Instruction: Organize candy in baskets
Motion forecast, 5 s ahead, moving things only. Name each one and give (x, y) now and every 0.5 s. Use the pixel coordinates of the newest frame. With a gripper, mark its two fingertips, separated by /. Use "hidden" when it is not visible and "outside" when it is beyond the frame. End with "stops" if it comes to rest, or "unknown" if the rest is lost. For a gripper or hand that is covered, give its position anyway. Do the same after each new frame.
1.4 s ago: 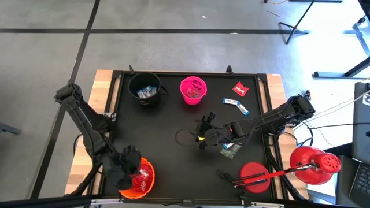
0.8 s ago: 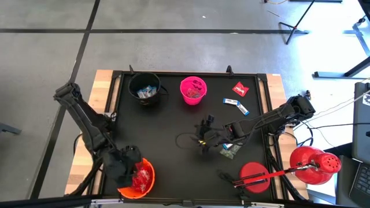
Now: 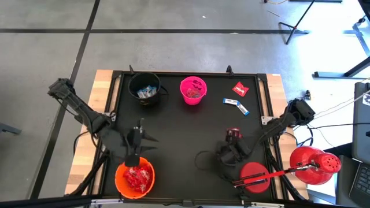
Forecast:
clear-wrapped candy: hidden hidden hidden (214, 153) (205, 139) (196, 109) (194, 94) stops
left gripper: (159, 141)/(157, 148) (162, 141)/(161, 148) (165, 140)/(165, 147) (167, 140)/(167, 146) (168, 140)/(168, 145) (168, 139)/(168, 144) stops
right gripper: (222, 159)/(221, 146) (223, 158)/(223, 148) (224, 156)/(224, 150) (219, 155)/(219, 152) (206, 142)/(207, 139) (197, 112)/(198, 109) (195, 96)/(195, 91) (199, 105)/(201, 96) (217, 139)/(217, 129) (231, 154)/(230, 144) (235, 151)/(234, 145)

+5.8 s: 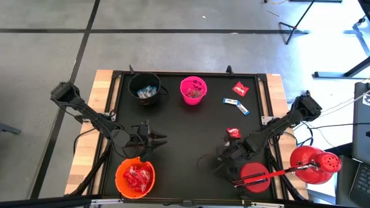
right gripper: (228, 151)/(228, 148) (212, 126)/(212, 123) (195, 101)/(196, 99) (194, 95)/(195, 81) (194, 97)/(194, 83) (194, 98)/(194, 86) (196, 106)/(197, 95) (214, 144)/(213, 132) (224, 142)/(223, 131) (230, 140)/(230, 129) (232, 139)/(231, 129)

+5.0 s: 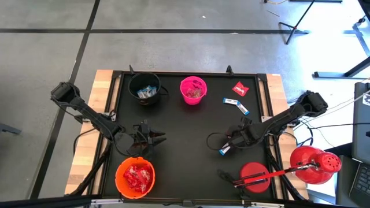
red candy packet: hidden (234, 133) (233, 133) (232, 134) (232, 135) (226, 134) (220, 133) (210, 135) (201, 138) (191, 142) (185, 149)
left gripper: (166, 133)/(166, 139) (166, 133)/(166, 139) (166, 133)/(167, 138) (166, 133)/(167, 138) (166, 132)/(167, 137) (166, 132)/(167, 136) (166, 131)/(168, 136) (168, 131)/(169, 138) (174, 132)/(174, 141) (189, 136)/(188, 145) (186, 144)/(185, 147)
right gripper: (232, 139)/(231, 129) (232, 138)/(231, 131) (232, 137)/(232, 132) (233, 137)/(232, 133) (234, 136)/(233, 133) (228, 135)/(227, 133) (221, 134)/(221, 132) (212, 136)/(212, 133) (202, 138)/(202, 136) (192, 143)/(192, 140) (190, 145)/(189, 141)

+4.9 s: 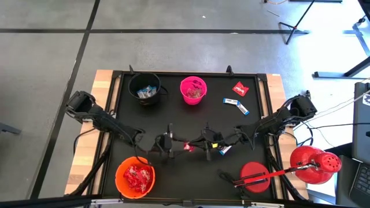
red candy packet: (188, 146) (172, 159) (156, 172) (147, 174) (140, 173) stops
blue and white candy bar: (231, 102) (231, 102) (231, 102) (231, 102) (231, 102) (231, 102) (231, 102) (231, 102) (231, 101) (227, 103) (221, 111)
left gripper: (189, 142)/(188, 144) (172, 155)/(171, 157) (155, 168)/(153, 171) (149, 168)/(146, 171) (146, 164)/(141, 168) (151, 147)/(148, 153) (164, 134)/(164, 140) (173, 136)/(172, 143) (172, 132)/(172, 138) stops
right gripper: (190, 144)/(190, 142) (189, 146)/(189, 140) (189, 148)/(188, 138) (189, 147)/(189, 137) (190, 146)/(190, 135) (206, 133)/(207, 122) (224, 121)/(225, 109) (227, 114)/(227, 103) (228, 106)/(228, 99) (227, 105)/(227, 102) (223, 112)/(223, 109)

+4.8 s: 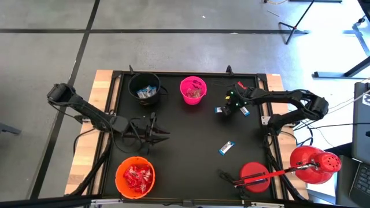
blue and white candy bar: (223, 109) (218, 115) (214, 120) (211, 123) (210, 124) (207, 124) (204, 124) (201, 123) (200, 123) (199, 123) (197, 124)
right gripper: (224, 110)/(224, 107) (221, 115)/(221, 112) (219, 119)/(218, 116) (217, 122)/(215, 119) (215, 124)/(213, 121) (211, 125)/(210, 122) (207, 126)/(208, 123) (205, 126)/(205, 123) (203, 125)/(204, 122) (202, 125)/(203, 122) (200, 126)/(200, 123)

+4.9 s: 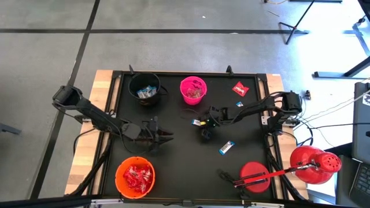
blue and white candy bar: (199, 123) (189, 128) (182, 136) (180, 137) (180, 135) (179, 133) (179, 131) (178, 127) (170, 112) (156, 96) (144, 89)
left gripper: (174, 133)/(174, 139) (175, 133)/(175, 138) (175, 130)/(175, 135) (176, 129)/(175, 135) (176, 131)/(175, 138) (175, 129)/(174, 135) (175, 127)/(174, 133) (173, 126)/(173, 128) (166, 111)/(166, 113) (152, 97)/(152, 99) (141, 90)/(142, 93)
right gripper: (202, 125)/(202, 122) (192, 130)/(193, 127) (186, 138)/(187, 135) (184, 138)/(185, 136) (184, 137)/(185, 134) (183, 135)/(184, 132) (182, 134)/(183, 129) (181, 137)/(183, 126) (187, 136)/(188, 125) (191, 136)/(192, 125) (196, 136)/(198, 125)

